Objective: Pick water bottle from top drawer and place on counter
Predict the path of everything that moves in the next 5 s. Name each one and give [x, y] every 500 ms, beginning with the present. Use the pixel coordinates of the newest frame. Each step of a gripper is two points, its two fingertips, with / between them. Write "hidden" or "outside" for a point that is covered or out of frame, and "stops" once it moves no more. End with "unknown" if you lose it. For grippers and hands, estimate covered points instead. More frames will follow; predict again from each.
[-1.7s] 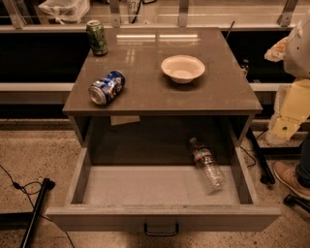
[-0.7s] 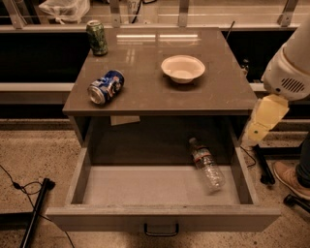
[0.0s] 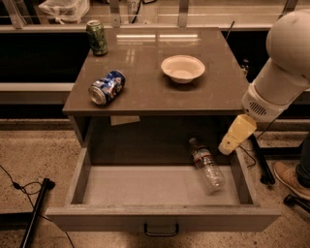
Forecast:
clear plastic water bottle: [207, 165] [207, 165] [207, 165] [207, 165] [207, 165] [207, 165] [204, 167] [201, 165] [199, 155] [196, 144] [194, 138]
robot gripper with yellow fingers: [223, 153]/[221, 146] [215, 153]/[215, 145] [198, 156]/[206, 146] [182, 161]/[200, 148] [178, 163]/[202, 148] [173, 168]/[206, 151] [174, 170]/[204, 155] [176, 166]/[199, 153] [176, 154]/[194, 142] [176, 142]/[190, 131] [173, 135]/[186, 124]

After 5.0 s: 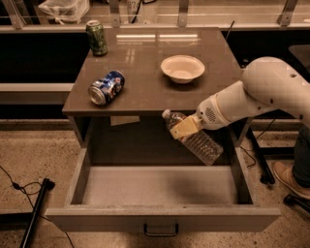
clear plastic water bottle: [194, 138] [195, 137] [197, 134] [202, 110] [205, 92] [206, 75] [196, 59] [184, 47] [181, 43] [164, 29] [144, 28]
robot gripper with yellow fingers: [173, 135]/[186, 124] [175, 136]/[187, 124] [177, 132]/[189, 120] [186, 109]/[196, 95] [189, 91]/[198, 77] [189, 74]/[198, 61] [178, 58]/[188, 47] [167, 47]/[177, 37] [163, 43]/[173, 33] [146, 32]/[156, 22] [127, 31]/[136, 21]

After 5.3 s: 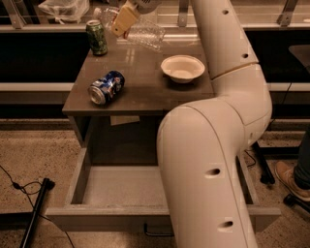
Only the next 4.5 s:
clear plastic water bottle: [131, 29] [125, 36] [122, 44] [120, 48] [119, 52] [118, 55] [118, 58] [118, 62] [119, 67] [119, 70]
robot gripper with yellow fingers: [114, 32]/[123, 21] [107, 39]/[115, 27] [105, 48]/[112, 36] [104, 53]/[111, 41] [103, 58]/[109, 46] [102, 61]/[109, 49] [103, 63]/[109, 51] [103, 61]/[109, 49] [104, 59]/[109, 48] [105, 58]/[109, 47]

